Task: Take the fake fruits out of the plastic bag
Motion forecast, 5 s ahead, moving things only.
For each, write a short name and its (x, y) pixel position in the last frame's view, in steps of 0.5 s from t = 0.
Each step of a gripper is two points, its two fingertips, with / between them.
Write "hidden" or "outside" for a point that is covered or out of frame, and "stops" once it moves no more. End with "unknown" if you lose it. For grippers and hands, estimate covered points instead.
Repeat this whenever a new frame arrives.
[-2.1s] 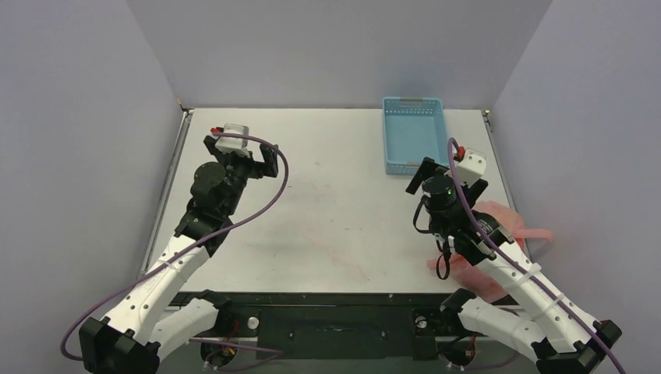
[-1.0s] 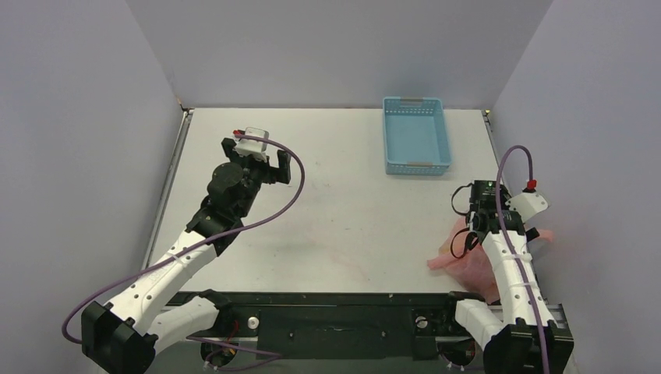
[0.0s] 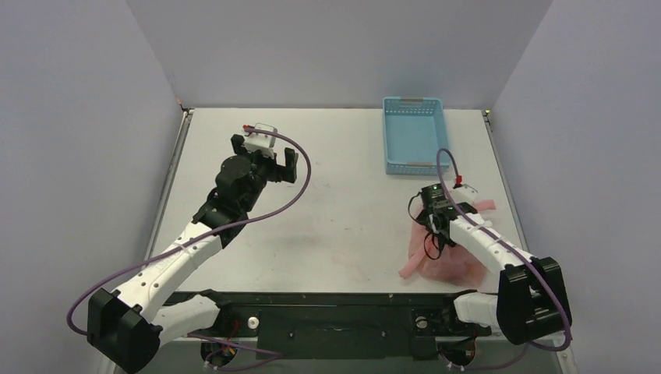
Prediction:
pink plastic bag: (447, 245) (360, 226) (346, 221) (347, 222) (348, 223) (349, 224) (347, 222) (344, 219) (338, 216) (333, 209) (328, 214)
robot's left gripper: (264, 144)/(296, 153) (271, 146)/(302, 157) (297, 151)/(323, 162) (323, 190)/(347, 203) (330, 213)/(347, 226) (342, 223)/(342, 223) (341, 217)/(341, 217) (338, 212)/(338, 212) (316, 192)/(316, 192) (291, 184)/(291, 184) (296, 210)/(296, 210)
robot's right gripper: (427, 224)/(445, 238) (342, 217)/(364, 219) (378, 206)/(400, 210) (364, 217)/(384, 220) (357, 215)/(375, 216) (361, 216)/(378, 219) (344, 224)/(358, 228) (349, 228)/(350, 229) (353, 226)/(353, 226) (361, 233)/(361, 233) (345, 227)/(359, 224)

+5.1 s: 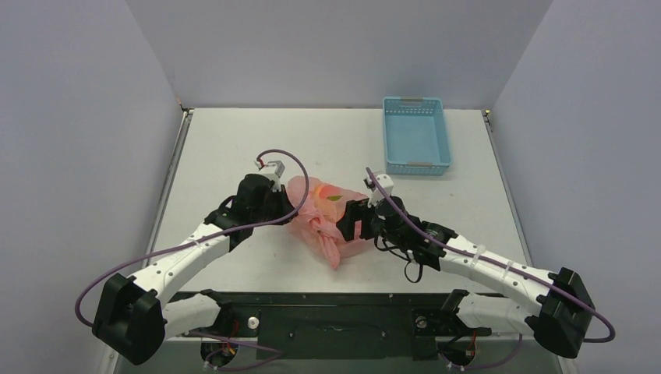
pink plastic bag: (327, 216) (325, 219) (328, 217) (327, 218) (322, 220) (319, 221) (318, 223) (318, 225) (319, 223) (318, 219) (317, 215)
robot's left gripper: (297, 212)/(297, 212) (298, 216)/(298, 216) (297, 218)/(297, 218) (293, 220)/(293, 220) (290, 224)/(290, 224) (279, 200)/(288, 201) (313, 202)/(324, 213) (312, 216)/(322, 226) (310, 211)/(310, 211) (275, 188)/(275, 188) (283, 191)/(283, 191)
robot's right gripper: (338, 224)/(358, 219) (316, 245)/(333, 231) (332, 230)/(333, 228) (342, 207)/(342, 207) (341, 209)/(341, 209) (340, 211)/(340, 211) (335, 218)/(335, 218) (335, 221)/(335, 221) (335, 218)/(335, 218) (351, 204)/(351, 204) (344, 197)/(361, 194)

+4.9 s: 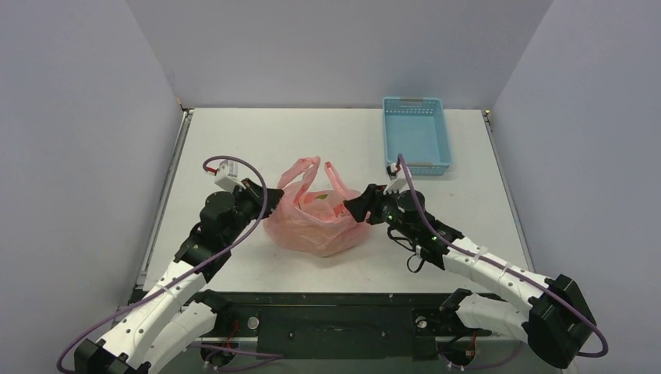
pink plastic bag: (316, 215) (318, 217) (317, 218) (317, 219) (317, 221) (316, 220) (301, 195) (291, 152) (294, 193) stops
yellow fake bananas: hidden (325, 234) (325, 235) (323, 237) (322, 238) (318, 238) (300, 224) (293, 178) hidden hidden hidden
robot's left gripper: (282, 190)/(282, 190) (286, 195)/(286, 195) (284, 198)/(284, 198) (282, 201)/(283, 200) (278, 183)/(301, 187) (311, 194)/(314, 195) (250, 150)/(250, 150) (229, 99)/(229, 99) (266, 194)/(266, 194) stops
robot's right gripper: (346, 203)/(358, 202) (324, 190)/(342, 182) (314, 198)/(332, 188) (318, 197)/(318, 197) (319, 195)/(319, 195) (319, 199)/(319, 199) (344, 153)/(344, 153) (341, 75)/(341, 75) (341, 174)/(353, 176) (351, 164)/(372, 167) (324, 208)/(339, 212)

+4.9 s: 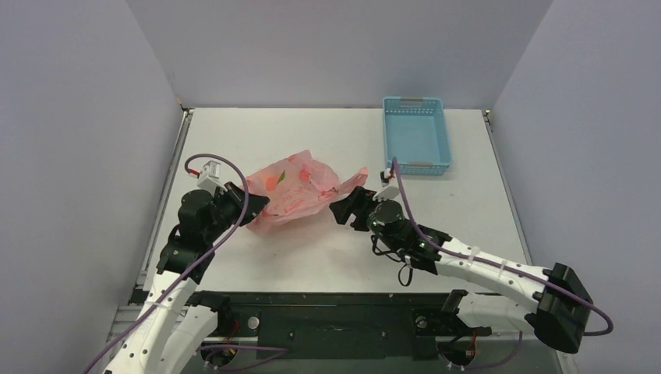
pink plastic bag: (296, 191) (296, 191) (295, 191) (291, 190) (286, 193) (286, 194) (292, 194) (292, 192) (282, 184) (289, 194) (289, 194)
robot's left gripper: (267, 198)/(267, 198) (267, 199)/(267, 199) (266, 204)/(267, 204) (258, 210)/(268, 206) (255, 170)/(274, 168) (288, 177)/(312, 184) (283, 201)/(305, 211) (285, 188)/(286, 188) (225, 150)/(225, 150) (240, 155)/(240, 155) (236, 160)/(261, 158)
robot's right gripper: (332, 205)/(349, 209) (309, 209)/(315, 213) (304, 206)/(309, 210) (301, 207)/(301, 207) (303, 217)/(303, 217) (306, 214)/(306, 214) (308, 213)/(308, 213) (308, 215)/(308, 215) (347, 210)/(347, 210) (356, 224)/(356, 224) (342, 211)/(352, 212)

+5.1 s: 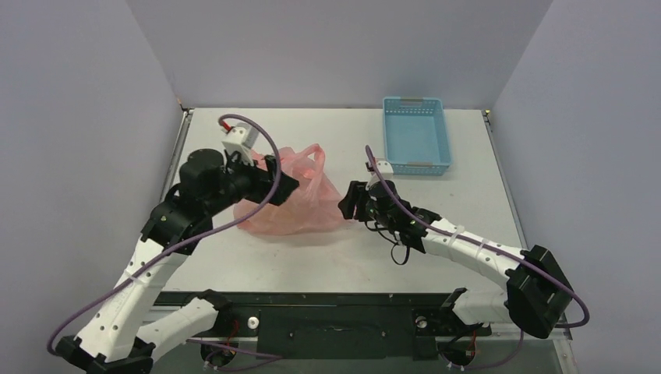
pink plastic bag: (289, 194) (291, 195) (294, 195) (294, 195) (294, 195) (289, 198) (290, 201) (294, 205) stops
robot's left gripper: (272, 175)/(296, 181) (272, 183)/(298, 188) (246, 195)/(273, 196) (244, 199)/(273, 199) (240, 200)/(269, 200) (228, 213)/(252, 201) (239, 238)/(261, 222) (262, 201)/(263, 201) (273, 222)/(273, 222) (271, 225)/(271, 225) (254, 221)/(270, 212)
robot's right gripper: (340, 204)/(354, 204) (315, 165)/(330, 166) (300, 167)/(309, 167) (318, 164)/(333, 162) (306, 165)/(306, 165) (263, 238)/(264, 236) (269, 250)/(272, 246) (262, 264)/(263, 263) (294, 254)/(304, 242) (298, 235)/(308, 227) (286, 252)/(286, 252)

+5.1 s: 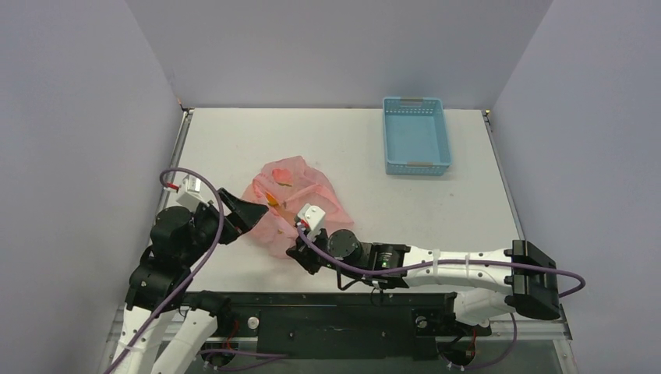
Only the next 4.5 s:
yellow fake bananas: (279, 217) (278, 217) (277, 217) (279, 216) (279, 216) (282, 219) (285, 220) stops
robot's left gripper: (249, 218)/(266, 207) (273, 225)/(274, 224) (266, 215)/(266, 215) (271, 212)/(271, 212) (268, 219)/(268, 219) (244, 225)/(262, 219) (265, 228)/(276, 223) (268, 236)/(268, 236) (263, 251)/(263, 251) (265, 248)/(265, 248)
robot's right gripper: (287, 253)/(287, 253) (265, 263)/(267, 260) (285, 279)/(297, 260) (268, 250)/(268, 249) (273, 254)/(276, 252) (290, 231)/(301, 224) (300, 216)/(307, 214) (290, 218)/(291, 218) (315, 169)/(319, 170) (285, 215)/(289, 214)

